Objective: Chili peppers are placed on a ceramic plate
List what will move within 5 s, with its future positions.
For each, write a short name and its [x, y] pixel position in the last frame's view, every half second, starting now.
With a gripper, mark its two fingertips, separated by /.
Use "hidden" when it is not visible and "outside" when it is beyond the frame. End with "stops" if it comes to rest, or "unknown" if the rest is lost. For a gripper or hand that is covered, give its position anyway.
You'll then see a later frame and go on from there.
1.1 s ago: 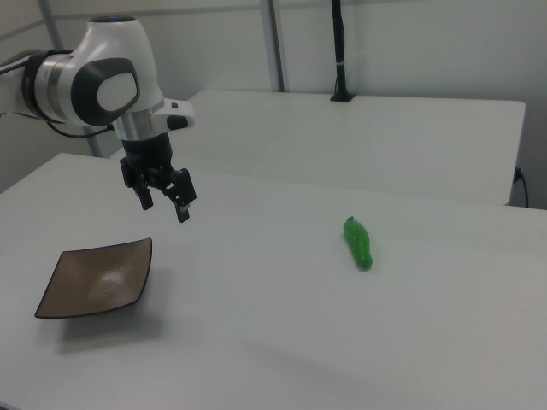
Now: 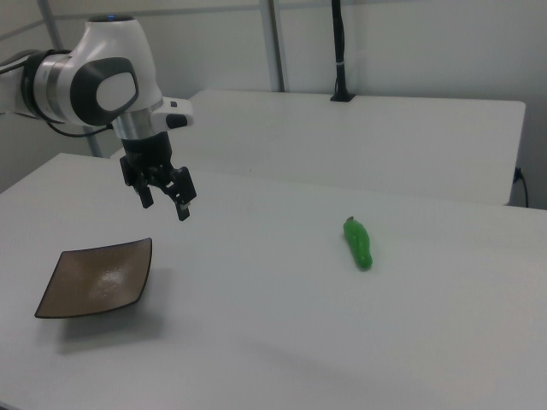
green chili pepper: [358, 243] [358, 243] [358, 243] [358, 243] [358, 243] [358, 243] [358, 243] [356, 241] [354, 238] [352, 235] [315, 217]
gripper: [184, 217]/[151, 206] [203, 206]/[168, 201] [256, 199]/[218, 202] [305, 192]/[268, 205] [351, 194]/[315, 207] [377, 207]/[342, 219] [377, 216]/[342, 223] [375, 237]/[341, 242] [368, 239]/[351, 242] [367, 236]/[350, 238] [348, 211]/[331, 213]

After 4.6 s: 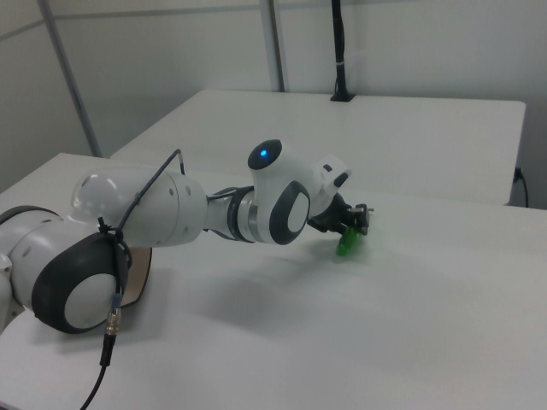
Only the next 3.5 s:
green chili pepper: [351, 235] [307, 214] [256, 204] [193, 210] [133, 211] [120, 229] [114, 250] [107, 270]
gripper: [366, 233]/[349, 235] [340, 208]/[323, 210] [269, 202]/[252, 200] [210, 215]/[193, 211] [154, 212]/[136, 207] [124, 226]/[103, 220] [131, 226]/[95, 216] [141, 233]/[103, 229]

